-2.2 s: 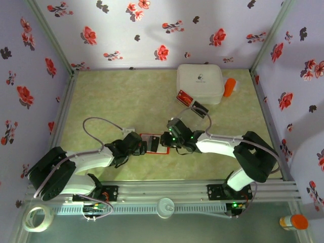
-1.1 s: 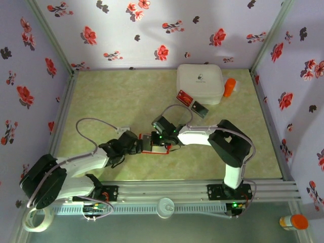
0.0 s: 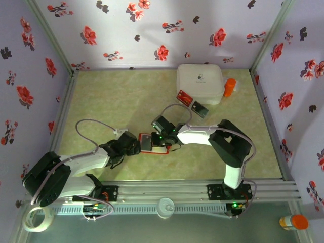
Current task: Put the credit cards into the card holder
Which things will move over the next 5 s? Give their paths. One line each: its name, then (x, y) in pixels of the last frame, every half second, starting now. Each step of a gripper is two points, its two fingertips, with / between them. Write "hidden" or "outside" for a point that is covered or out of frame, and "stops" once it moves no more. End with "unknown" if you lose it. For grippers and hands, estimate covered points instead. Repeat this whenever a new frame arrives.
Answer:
robot's left gripper: (119, 146)/(136, 144) (119, 146)/(136, 144) (119, 146)/(136, 144) (117, 141)/(135, 138) (117, 139)/(135, 136) (122, 138)/(140, 136) (125, 139)/(143, 137) (129, 139)/(146, 138) (133, 139)/(149, 137) stops
robot's right gripper: (153, 143)/(154, 143) (150, 143)/(151, 143) (149, 143)/(150, 143) (145, 139)/(150, 139) (158, 135)/(167, 135) (166, 141)/(177, 142) (171, 143)/(172, 143) (172, 144)/(173, 144) (171, 145)/(171, 145) stops

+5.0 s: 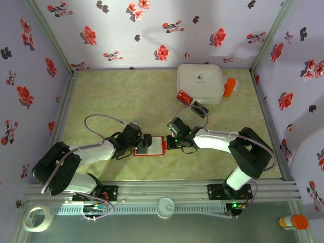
black credit card: (142, 146) (144, 144) (150, 142) (153, 143) (154, 143) hidden hidden (153, 144) hidden hidden hidden
robot's left gripper: (133, 141)/(149, 139) (137, 136)/(152, 133) (148, 137)/(162, 135) (151, 137)/(164, 135) (153, 139)/(167, 136) (154, 141)/(168, 139) (152, 137)/(166, 134) (126, 122)/(139, 115) (113, 130)/(126, 121) (118, 135)/(133, 128) (124, 139)/(141, 137)
robot's right gripper: (169, 144)/(169, 144) (168, 144)/(168, 144) (167, 143)/(167, 143) (170, 141)/(174, 141) (179, 139)/(184, 139) (180, 140)/(185, 141) (177, 139)/(182, 140) (149, 136)/(154, 135) (140, 140)/(144, 139) (155, 147)/(157, 147) (155, 147)/(157, 147)

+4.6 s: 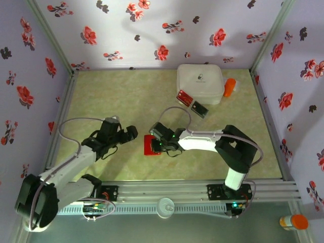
robot's left gripper: (119, 137)/(134, 131) (125, 139)/(142, 138) (131, 140)/(147, 140) (132, 142)/(148, 143) stops
robot's right gripper: (155, 147)/(157, 147) (155, 147)/(157, 147) (155, 147)/(157, 147) (155, 147)/(157, 147) (161, 135)/(164, 135) (165, 138)/(171, 139) (163, 139)/(168, 139) (163, 139)/(166, 139) (163, 139)/(163, 139) (158, 138)/(159, 139) (155, 141)/(156, 141)

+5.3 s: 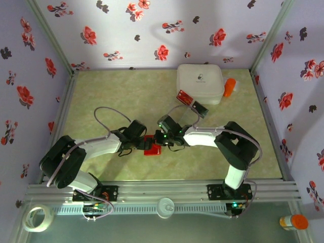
robot's left gripper: (132, 142)/(149, 143) (132, 142)/(149, 143) (132, 142)/(149, 143) (128, 145)/(145, 144) (128, 145)/(145, 144) (128, 145)/(145, 144) (128, 145)/(145, 144) (128, 145)/(145, 144) (126, 142)/(143, 140) (108, 126)/(126, 123) (86, 108)/(106, 105)
robot's right gripper: (154, 141)/(155, 141) (155, 141)/(155, 142) (155, 142)/(155, 142) (155, 143)/(155, 143) (154, 146)/(154, 146) (153, 149)/(153, 149) (153, 149)/(153, 149) (158, 147)/(168, 146) (176, 132)/(191, 134) (206, 130)/(224, 136) (239, 116)/(255, 129)

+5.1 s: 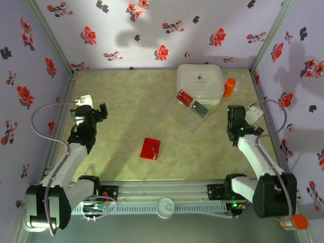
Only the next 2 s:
robot's left gripper: (80, 108)/(100, 104) (86, 120)/(104, 117) (92, 115)/(110, 115) (89, 111)/(106, 110) (89, 111)/(107, 110)
robot's right gripper: (242, 116)/(258, 128) (236, 115)/(252, 124) (223, 113)/(240, 119) (224, 110)/(240, 116) (224, 110)/(240, 116)

